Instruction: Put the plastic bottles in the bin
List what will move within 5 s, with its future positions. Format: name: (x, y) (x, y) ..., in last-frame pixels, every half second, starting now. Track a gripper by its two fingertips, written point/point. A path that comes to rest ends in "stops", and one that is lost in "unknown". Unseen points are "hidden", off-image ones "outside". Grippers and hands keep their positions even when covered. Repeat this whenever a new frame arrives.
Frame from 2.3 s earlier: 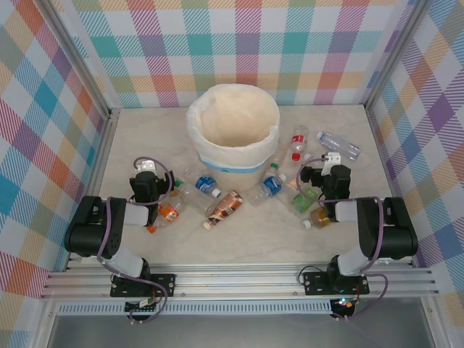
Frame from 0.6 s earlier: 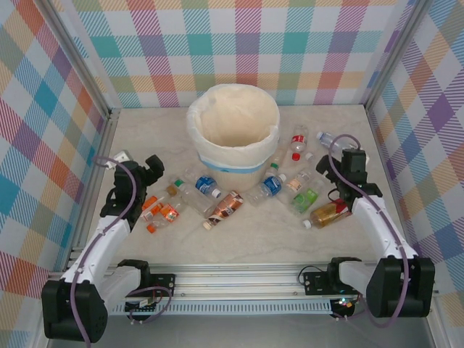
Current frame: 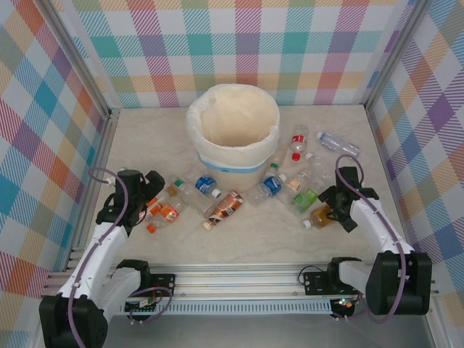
amber bottle with red label: (329, 213) (333, 210) (319, 166) (272, 110) (235, 105) (228, 134) (228, 148) stops
orange-label bottle with gold cap: (156, 204) (156, 204) (156, 204) (156, 204) (156, 204) (156, 204) (157, 203) (156, 202) (155, 200) (152, 180) (166, 120)
orange-label bottle with orange cap: (167, 215) (167, 215) (167, 215) (167, 215) (167, 215) (168, 216) (172, 220) stops
robot's left gripper: (136, 196)/(155, 178) (136, 200)/(155, 181) (132, 202)/(152, 184) (131, 210)/(151, 191) (124, 211)/(146, 193) (133, 204)/(155, 189) (148, 214)/(169, 199) (143, 210)/(165, 199) (150, 208)/(163, 202) (147, 188)/(160, 182) (166, 126)/(177, 123)
robot's right gripper: (328, 200)/(345, 221) (330, 208)/(340, 222) (321, 165)/(330, 175) (258, 90)/(269, 86) (218, 105)/(231, 99) (217, 116)/(237, 107) (235, 121)/(259, 108) (247, 138)/(271, 121) (266, 154)/(291, 139) (266, 158)/(291, 144) (265, 156)/(290, 144)

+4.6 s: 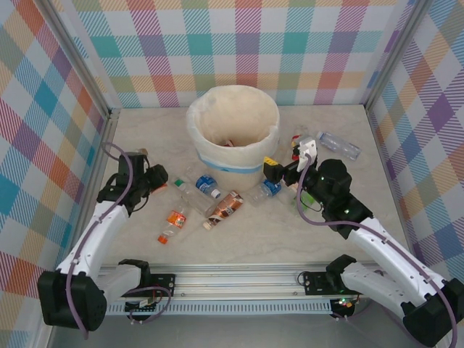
orange-label bottle with gold cap: (152, 175) (170, 106) (202, 105) (229, 107) (234, 123) (238, 137) (236, 149) stops
bottle with lime green label: (308, 196) (308, 196) (308, 196) (308, 196) (308, 196) (308, 196) (308, 196) (308, 196) (310, 198) (310, 196) (309, 181)
robot's left gripper: (149, 180)/(162, 173) (170, 112)/(181, 111) (218, 95)/(231, 98) (221, 110)/(235, 114) (228, 121)/(242, 125) (228, 114)/(248, 120) (228, 111)/(252, 117) (182, 129)/(208, 128) (172, 139)/(199, 132) (165, 147)/(190, 137) (156, 157)/(179, 144)
robot's right gripper: (266, 157)/(291, 144) (265, 156)/(291, 144) (266, 155)/(291, 144) (270, 157)/(295, 146) (273, 159)/(300, 151) (289, 163)/(317, 163) (304, 180)/(326, 192) (299, 189)/(318, 205) (302, 194)/(319, 208) (303, 197)/(314, 205) (299, 179)/(309, 185)

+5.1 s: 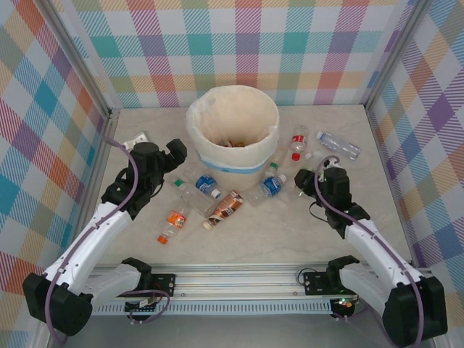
orange-label bottle with orange cap: (174, 223) (174, 223) (174, 223) (174, 223) (174, 223) (174, 223) (174, 223) (177, 225) (175, 223) (169, 207) (173, 164)
bottle with lime green label: (309, 176) (296, 124) (258, 106) hidden hidden hidden hidden hidden hidden hidden hidden
robot's left gripper: (155, 158)/(177, 144) (152, 164)/(173, 148) (150, 179)/(173, 164) (145, 189)/(168, 173) (146, 200)/(169, 186) (150, 210)/(174, 196) (161, 215)/(185, 204) (169, 220)/(193, 212) (166, 223)/(184, 218) (162, 208)/(177, 203) (167, 161)/(180, 158)
robot's right gripper: (299, 173)/(309, 178) (288, 132)/(298, 132) (247, 102)/(256, 99) (217, 113)/(229, 110) (212, 132)/(227, 126) (214, 127)/(233, 120) (223, 123)/(249, 114) (237, 123)/(264, 114) (239, 122)/(266, 113) (238, 124)/(265, 114) (239, 127)/(266, 117)

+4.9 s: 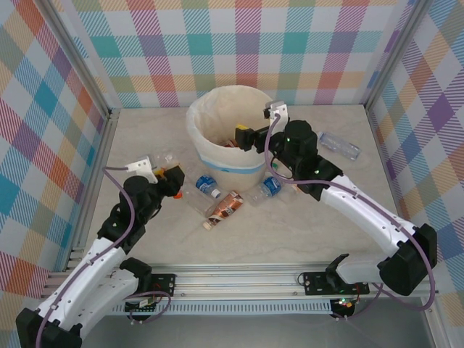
orange-label bottle with orange cap: (171, 173) (178, 129) (187, 97) (202, 112) (217, 127) (231, 141) (239, 148) stops
robot's left gripper: (166, 169)/(179, 166) (160, 117)/(171, 116) (186, 92)/(197, 90) (204, 97)/(216, 97) (231, 113)/(244, 117) (229, 119)/(247, 124) (221, 105)/(248, 112) (195, 114)/(225, 118) (150, 145)/(180, 138) (140, 163)/(167, 150) (147, 168)/(173, 155)
robot's right gripper: (238, 126)/(265, 116) (247, 134)/(273, 124) (253, 139)/(280, 128) (263, 139)/(291, 133) (270, 143)/(298, 140) (274, 142)/(301, 141) (295, 143)/(317, 151) (297, 164)/(317, 177) (296, 173)/(314, 188) (291, 171)/(308, 184) (295, 175)/(306, 183)

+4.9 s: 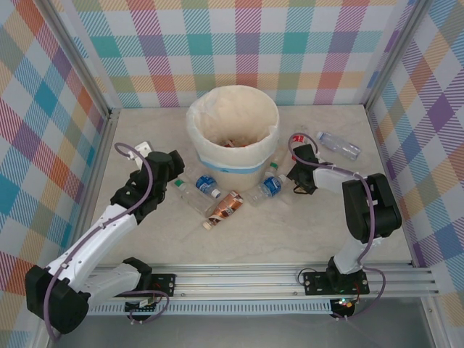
clear bottle with peach label: (296, 181) (294, 175) (298, 150) (279, 118) (252, 108) (231, 130) (223, 143) stops
clear bottle with green neck band: (194, 196) (194, 196) (194, 196) (194, 196) (194, 196) (194, 196) (194, 196) (194, 196) (192, 197) (185, 191) (177, 153)
robot's left gripper: (145, 169)/(171, 155) (152, 167)/(177, 154) (147, 173)/(169, 158) (154, 178)/(173, 161) (159, 198)/(176, 179) (166, 206)/(182, 187) (179, 206)/(195, 188) (183, 205)/(198, 189) (184, 204)/(197, 191) (180, 203)/(191, 194) (172, 158)/(182, 150)
robot's right gripper: (295, 176)/(307, 184) (291, 164)/(303, 171) (296, 141)/(309, 146) (273, 87)/(283, 87) (236, 98)/(246, 95) (226, 106)/(244, 99) (233, 115)/(256, 102) (252, 142)/(274, 124) (261, 161)/(283, 144) (262, 158)/(285, 142) (267, 154)/(292, 142)

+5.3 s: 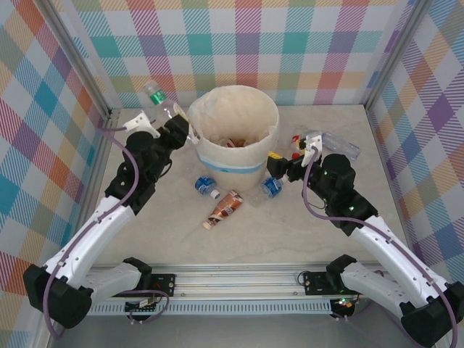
clear bottle with green neck band: (173, 115) (200, 93) (218, 111) (233, 140) (236, 146) stops
unlabelled clear bottle with white cap: hidden hidden hidden hidden hidden (326, 175) (327, 175) (328, 174) (329, 169) (327, 146) (315, 119)
robot's left gripper: (171, 123)/(181, 116) (200, 92)/(212, 90) (206, 104)/(225, 104) (209, 103)/(230, 102) (206, 105)/(228, 103) (178, 118)/(204, 112) (161, 128)/(187, 117) (156, 132)/(181, 120) (158, 134)/(182, 121) (147, 147)/(172, 134) (146, 152)/(172, 139)
robot's right gripper: (270, 152)/(295, 142) (273, 152)/(299, 143) (272, 152)/(299, 145) (275, 151)/(302, 144) (284, 150)/(312, 147) (313, 147)/(340, 150) (317, 168)/(342, 168) (318, 180)/(335, 179) (319, 175)/(333, 174) (319, 152)/(333, 152) (292, 115)/(305, 113)

